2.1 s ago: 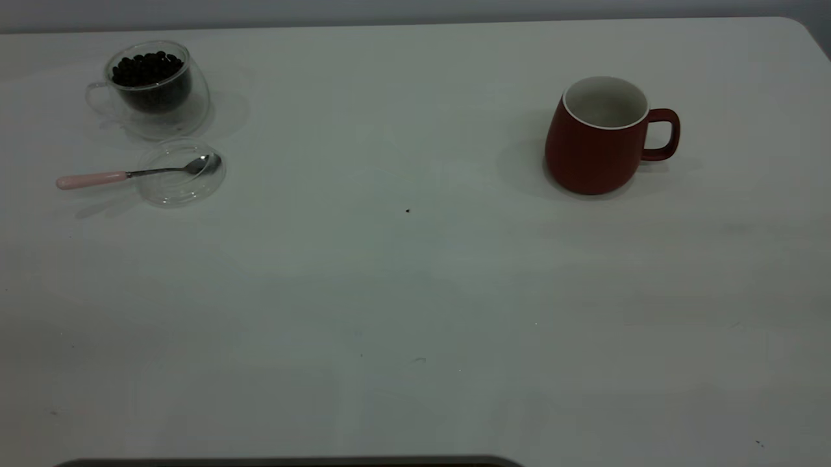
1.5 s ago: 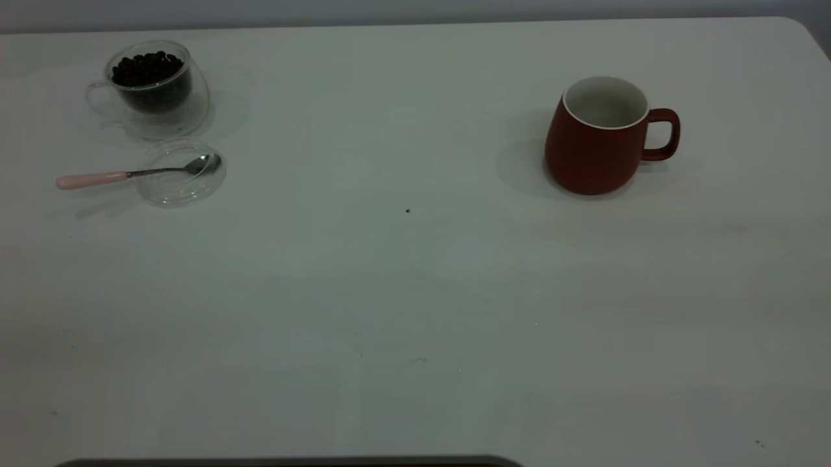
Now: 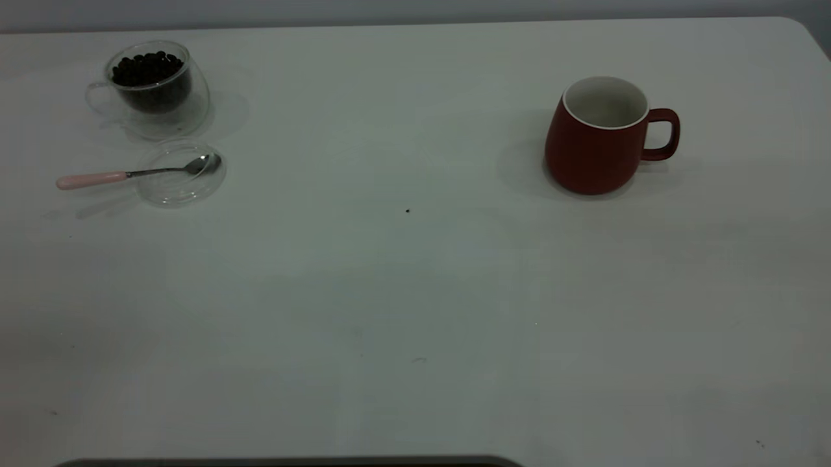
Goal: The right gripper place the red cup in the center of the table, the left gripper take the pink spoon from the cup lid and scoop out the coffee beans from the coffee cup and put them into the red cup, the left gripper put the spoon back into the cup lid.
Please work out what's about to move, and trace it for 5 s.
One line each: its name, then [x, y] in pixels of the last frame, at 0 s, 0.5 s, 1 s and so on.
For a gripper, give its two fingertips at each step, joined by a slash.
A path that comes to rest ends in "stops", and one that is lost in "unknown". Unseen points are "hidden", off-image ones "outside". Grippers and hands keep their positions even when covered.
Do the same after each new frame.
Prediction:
red cup: [606, 135] [606, 135] [606, 135] [600, 133] [562, 132] [450, 136] [403, 141] [396, 143] stops
robot's right gripper: outside outside [749, 48]/[779, 10] [685, 130]/[696, 92] [611, 141]/[620, 103] [481, 140]/[491, 99] [436, 115]/[453, 77] [696, 39]/[749, 37] outside outside outside

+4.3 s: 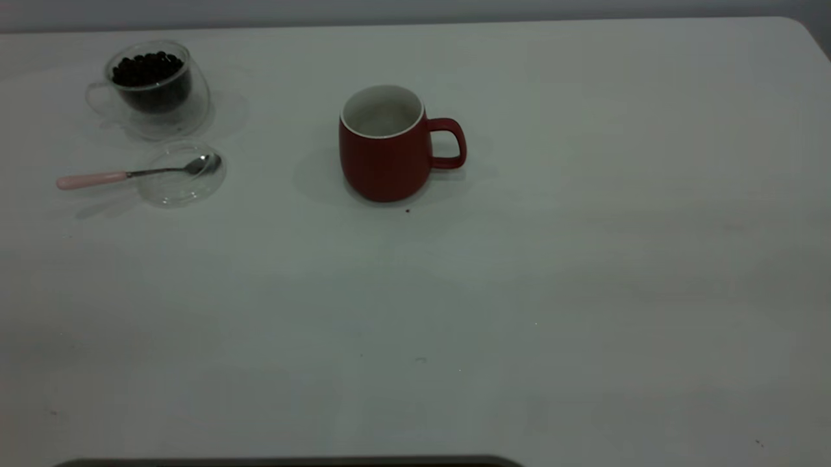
robot's left gripper: outside outside outside outside outside outside outside outside outside/[3, 178] [8, 217]/[29, 177] [70, 224]/[89, 186]

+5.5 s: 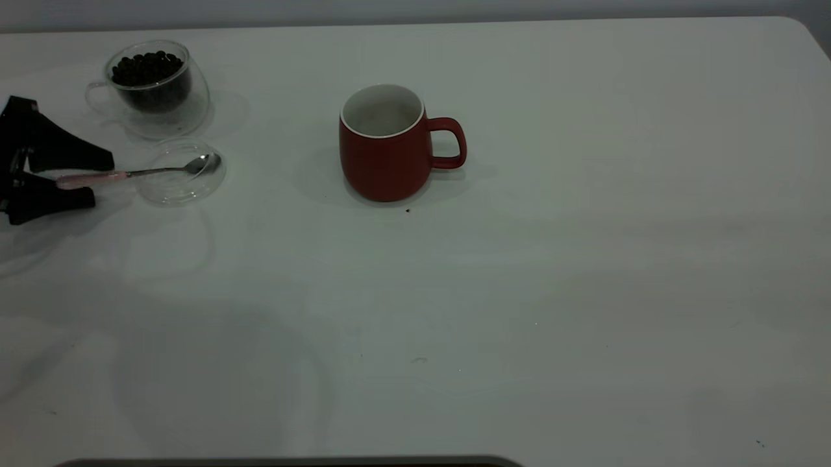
pink-handled spoon: [139, 173] [139, 173] [139, 173] [129, 165] [118, 157] [113, 109] [63, 30] [37, 38] [64, 72] [80, 80] [84, 80]
robot's left gripper: [104, 218]/[122, 182] [105, 214]/[121, 179] [108, 217]/[119, 195] [117, 202]/[121, 192] [90, 199]/[93, 190] [85, 159]/[84, 149] [17, 56]/[17, 47] [1, 75]/[3, 67] [32, 112]/[33, 104] [56, 110]/[58, 102] [56, 113]/[58, 104]

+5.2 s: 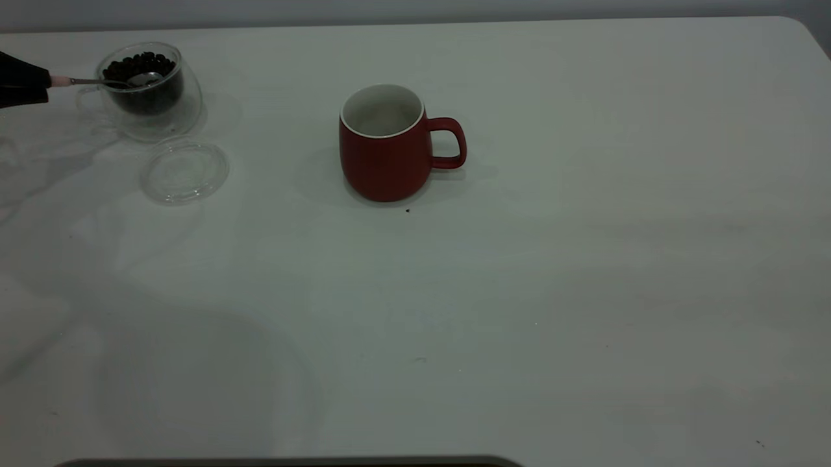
pink-handled spoon: [84, 80] [82, 75] [79, 70] [75, 60] [110, 48] [203, 50] [301, 60] [301, 66] hidden hidden hidden
robot's left gripper: [56, 112]/[58, 103] [59, 109]/[60, 99] [56, 104]/[57, 93] [44, 94]/[43, 82] [64, 83]/[63, 71] [188, 79]/[189, 68] [267, 87]/[268, 77] [267, 94]/[269, 87] [274, 94]/[275, 93] outside outside

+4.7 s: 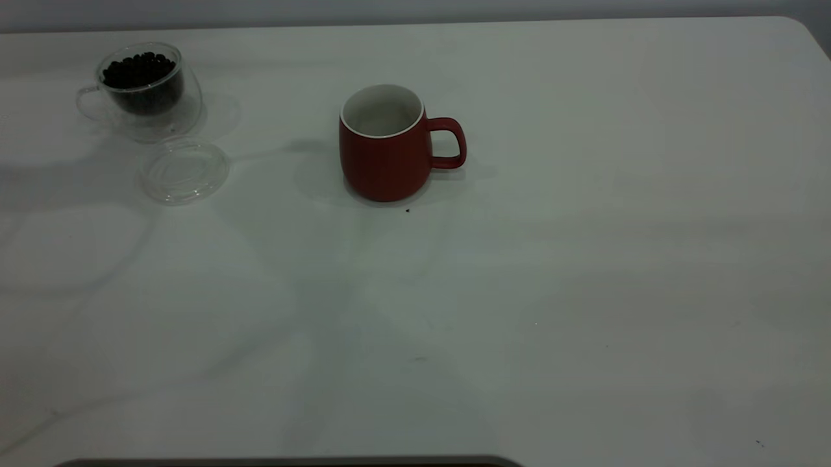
pink-handled spoon: hidden hidden [100, 121] [128, 164] [129, 170] [130, 165] [134, 165] [143, 165] stops
robot's left gripper: outside outside [61, 147]/[63, 139] [99, 197]/[102, 190] [99, 203]/[103, 192] [97, 188]/[104, 164] [92, 192]/[101, 155] [10, 134]/[8, 85] outside outside outside

